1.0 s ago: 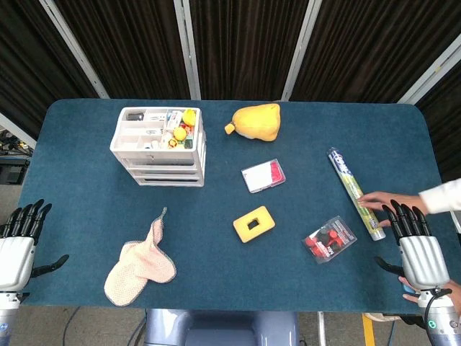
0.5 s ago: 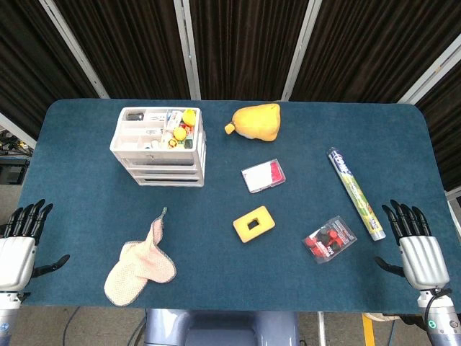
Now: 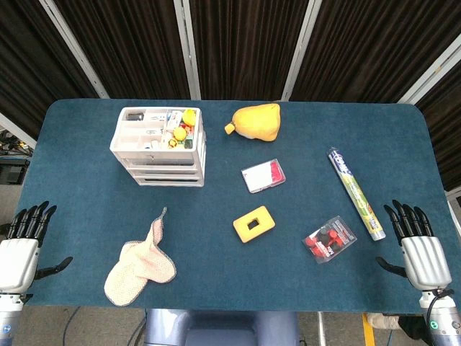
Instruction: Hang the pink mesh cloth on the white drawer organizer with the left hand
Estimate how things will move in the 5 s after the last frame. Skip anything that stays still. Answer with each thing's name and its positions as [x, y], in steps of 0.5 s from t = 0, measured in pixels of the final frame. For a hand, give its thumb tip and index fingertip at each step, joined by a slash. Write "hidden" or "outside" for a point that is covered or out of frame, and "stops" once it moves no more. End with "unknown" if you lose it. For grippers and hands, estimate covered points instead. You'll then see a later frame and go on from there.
pink mesh cloth: [140, 265] [140, 265] [140, 265] [140, 265] [140, 265] [147, 265] [152, 239] [145, 213] [135, 210] [121, 207] [115, 202]
left robot hand: [72, 258]/[56, 206] [85, 263]/[77, 213] [108, 269]/[109, 229] [138, 268]/[140, 229] [140, 274]/[143, 237] [145, 264]/[148, 245] [148, 240]/[150, 222] [138, 219]/[139, 202] [127, 217]/[128, 197] [113, 211]/[112, 192] [108, 206]/[107, 188]

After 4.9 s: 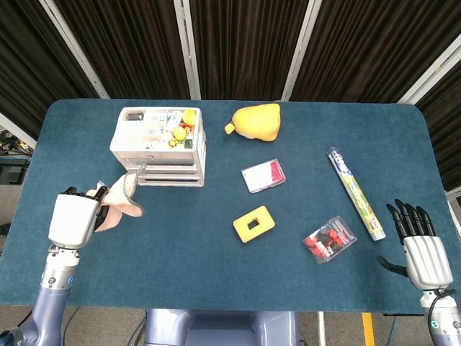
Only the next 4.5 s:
pink mesh cloth: [114, 203] [121, 201] [124, 199] [122, 199] [120, 200] [118, 201] [116, 202] [123, 202] [134, 201] [139, 196]
left robot hand: [107, 207]/[106, 188] [113, 205]/[111, 185] [116, 203]/[114, 183] [115, 203]/[111, 183] [112, 203]/[109, 184] [112, 204]/[108, 185] [109, 206]/[105, 187] [115, 207]/[113, 189] [121, 213]/[121, 189] [120, 233]/[120, 190]

